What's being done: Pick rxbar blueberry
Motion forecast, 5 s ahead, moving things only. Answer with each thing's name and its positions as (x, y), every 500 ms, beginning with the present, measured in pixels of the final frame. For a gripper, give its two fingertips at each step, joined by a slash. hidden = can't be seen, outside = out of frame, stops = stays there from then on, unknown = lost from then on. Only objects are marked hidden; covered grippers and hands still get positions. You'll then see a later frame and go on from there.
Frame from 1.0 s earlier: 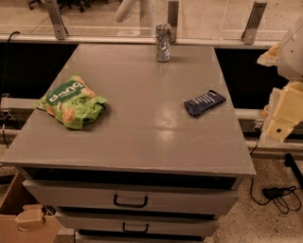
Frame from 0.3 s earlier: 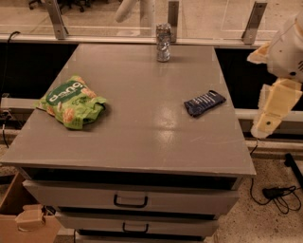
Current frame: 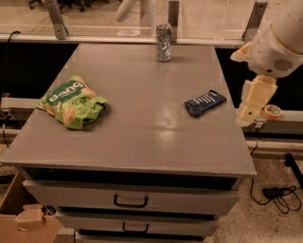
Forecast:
dark blue snack bar: (205, 103) (205, 103) (205, 103) (204, 103) (204, 101) (202, 109) (201, 112) stops
robot gripper: (241, 124)/(232, 57) (226, 116)/(216, 62) (215, 117)/(206, 71) (210, 114)/(203, 84) (205, 104)/(200, 92) (202, 102)/(198, 97) (196, 95)/(192, 93) (191, 90)/(188, 87) (193, 92)/(189, 89) (195, 105)/(189, 92) (203, 115)/(188, 84)

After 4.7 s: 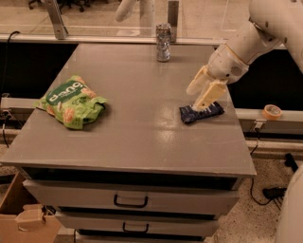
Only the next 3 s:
dark blue snack bar: (201, 112) (201, 112) (201, 112) (201, 112) (201, 110) (198, 103) (182, 72)
robot gripper: (196, 109)/(188, 93) (207, 118)/(188, 80) (206, 123)/(188, 87) (200, 123)/(189, 98) (197, 119)/(189, 100) (193, 110)/(186, 94) (178, 80)/(171, 62)

